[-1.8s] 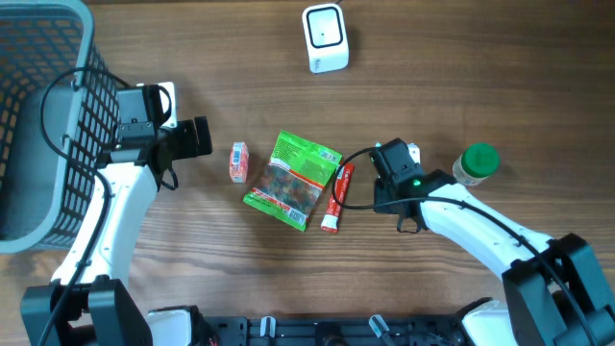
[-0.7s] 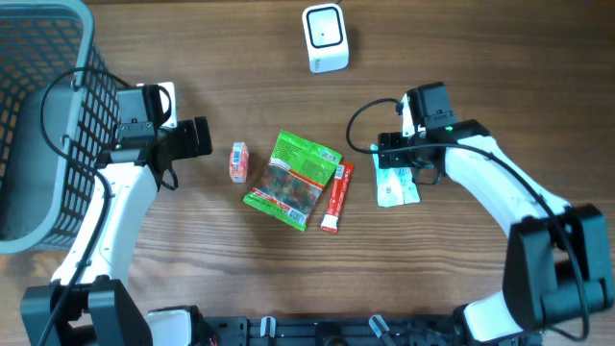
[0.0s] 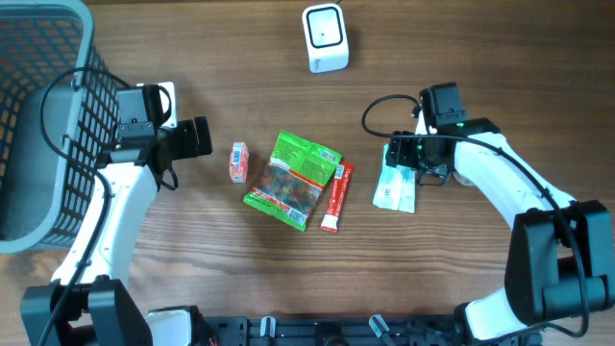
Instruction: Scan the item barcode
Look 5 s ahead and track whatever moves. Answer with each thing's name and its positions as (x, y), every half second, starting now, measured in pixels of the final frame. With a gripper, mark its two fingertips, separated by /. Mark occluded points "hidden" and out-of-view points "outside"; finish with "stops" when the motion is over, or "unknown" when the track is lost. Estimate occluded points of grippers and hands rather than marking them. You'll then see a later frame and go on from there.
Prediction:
light teal packet: (397, 178) (397, 178) (400, 158) (407, 82) (411, 12) hidden (323, 28) (357, 51) (423, 109) (425, 159) (424, 157)
robot's right gripper: (388, 155)/(419, 163) (392, 165)/(418, 169) (399, 144)/(404, 144) (438, 57)/(444, 56) outside (313, 8)/(316, 5) (309, 12)/(313, 9) (328, 8)/(333, 5) (426, 107)/(431, 106) (411, 142)/(448, 139) (335, 136)/(372, 142)

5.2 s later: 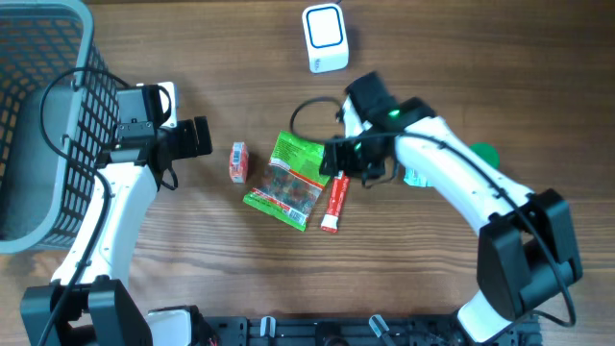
red stick packet: (337, 196) (337, 196) (367, 194) (373, 192) (372, 193) (370, 192) (368, 191) (364, 193) (378, 193) (388, 192) (388, 192)
robot's right gripper: (322, 173)/(345, 174) (329, 205)/(346, 205) (357, 199)/(376, 198) (376, 193)/(393, 198) (376, 216)/(389, 222) (372, 215)/(382, 219) (365, 206)/(375, 211) (361, 205)/(369, 210) (379, 207)/(384, 209) (385, 202)/(396, 205) (384, 207)/(395, 210)

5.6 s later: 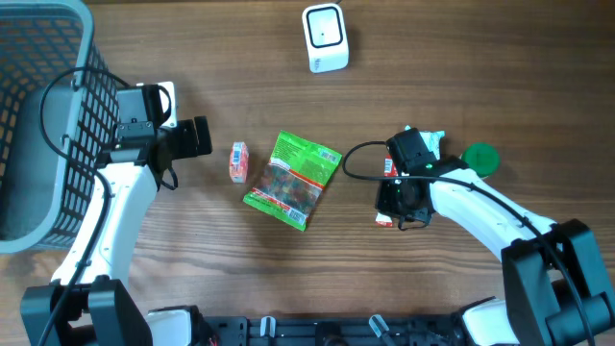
red stick packet: (388, 191) (387, 190) (381, 188) (367, 160) (328, 186) (324, 184) (323, 169) (333, 95) (342, 21) (341, 33) (341, 33)
robot's right gripper: (384, 208)/(391, 210) (386, 208)/(387, 208) (382, 207)/(384, 207) (379, 182)/(380, 181) (345, 205)/(346, 204) (341, 204)/(342, 203) (339, 201)/(339, 200) (367, 92)/(369, 91) (363, 54)/(363, 53) (351, 45)/(351, 45) (353, 43)/(353, 42)

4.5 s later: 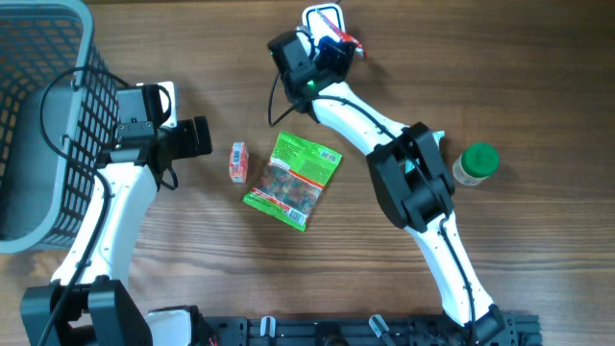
light teal packet: (424, 157) (424, 157) (424, 157) (424, 157) (424, 157) (427, 157) (439, 158) stops
red stick packet: (341, 33) (341, 33) (387, 61) (392, 131) (393, 150) (398, 153) (414, 160) stops
green snack bag: (292, 180) (292, 180) (292, 180) (292, 180) (292, 180) (292, 180) (292, 180) (298, 179) (327, 175) (356, 172) (360, 171)
robot's right gripper: (351, 45)/(351, 45) (353, 43)/(353, 42) (393, 75)/(394, 75) (390, 156)/(391, 156) (389, 158)/(402, 158) (379, 161)/(383, 161) (384, 162)/(392, 162) (304, 146)/(326, 131) (324, 154)/(324, 154) (396, 160)/(397, 160) (386, 163)/(397, 160)

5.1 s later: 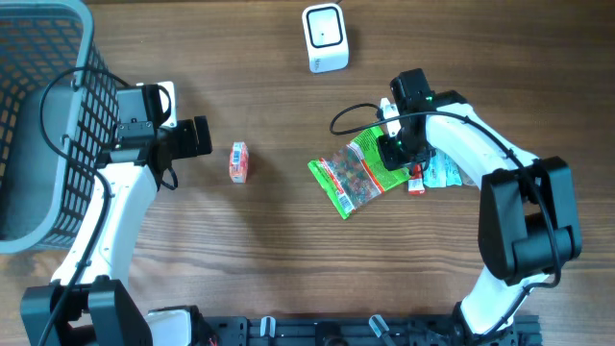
robot's left gripper: (158, 137)/(204, 131) (158, 137)/(204, 131) (158, 137)/(204, 131) (178, 134)/(221, 127) (244, 149)/(272, 134) (310, 162)/(310, 162) (319, 175)/(319, 175) (324, 168)/(324, 168) (329, 172)/(329, 172) stops
robot's right gripper: (385, 163)/(397, 160) (385, 163)/(398, 160) (379, 163)/(393, 159) (371, 165)/(396, 159) (363, 162)/(386, 156) (361, 172)/(384, 167) (356, 173)/(380, 169) (356, 170)/(380, 165) (374, 154)/(400, 151) (365, 168)/(389, 163) (356, 176)/(374, 176)

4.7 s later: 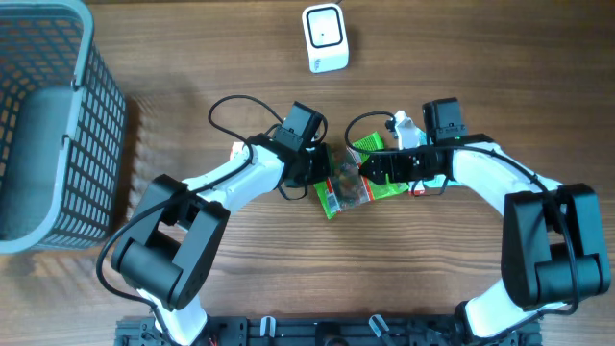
green snack bag: (359, 176) (357, 178) (345, 182) (343, 184) (343, 184) (342, 184) (341, 184) (345, 182) (358, 162) (356, 146) (352, 116)
robot's left gripper: (329, 172)/(329, 172) (329, 171)/(329, 171) (327, 169)/(327, 169) (307, 178)/(307, 178) (313, 186)/(313, 186) (318, 200)/(318, 200) (319, 201)/(319, 201) (317, 200)/(317, 200) (246, 140)/(246, 140) (184, 129)/(195, 122) (170, 141)/(213, 117)
robot's right gripper: (361, 172)/(385, 169) (352, 180)/(368, 179) (342, 189)/(345, 189) (341, 191)/(344, 190) (341, 191)/(344, 191) (341, 191)/(344, 191) (336, 192)/(344, 190) (340, 190)/(341, 190) (360, 164)/(361, 163) (352, 141)/(353, 140) (351, 124)/(352, 123)

